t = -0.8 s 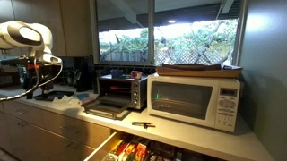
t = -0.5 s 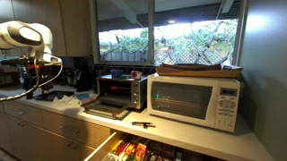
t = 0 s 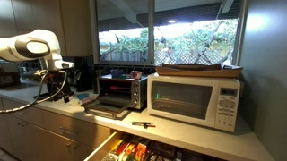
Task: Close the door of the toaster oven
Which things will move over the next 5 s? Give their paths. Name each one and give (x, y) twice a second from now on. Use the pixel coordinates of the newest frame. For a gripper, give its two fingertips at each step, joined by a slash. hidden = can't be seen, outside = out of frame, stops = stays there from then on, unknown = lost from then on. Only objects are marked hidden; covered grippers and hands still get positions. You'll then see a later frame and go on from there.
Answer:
black robot gripper: (52, 100)/(67, 102) (76, 104)/(85, 106) (83, 104)/(90, 106) (94, 108)/(101, 111) (100, 112)/(108, 116) (108, 113)/(116, 117) (114, 113)/(123, 117) (114, 112)/(124, 117) (113, 111)/(122, 115) (112, 110)/(121, 114) (111, 109)/(119, 113)

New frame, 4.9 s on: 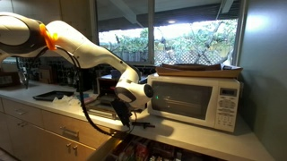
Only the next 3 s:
toaster oven glass door: (108, 106) (108, 101) (109, 98) (112, 95) (114, 93) stops
black robot gripper: (111, 110)/(119, 114) (110, 102)/(118, 106) (110, 95)/(118, 99) (110, 89)/(118, 91) (110, 82)/(118, 84) (108, 80)/(117, 82) (109, 82)/(119, 85)

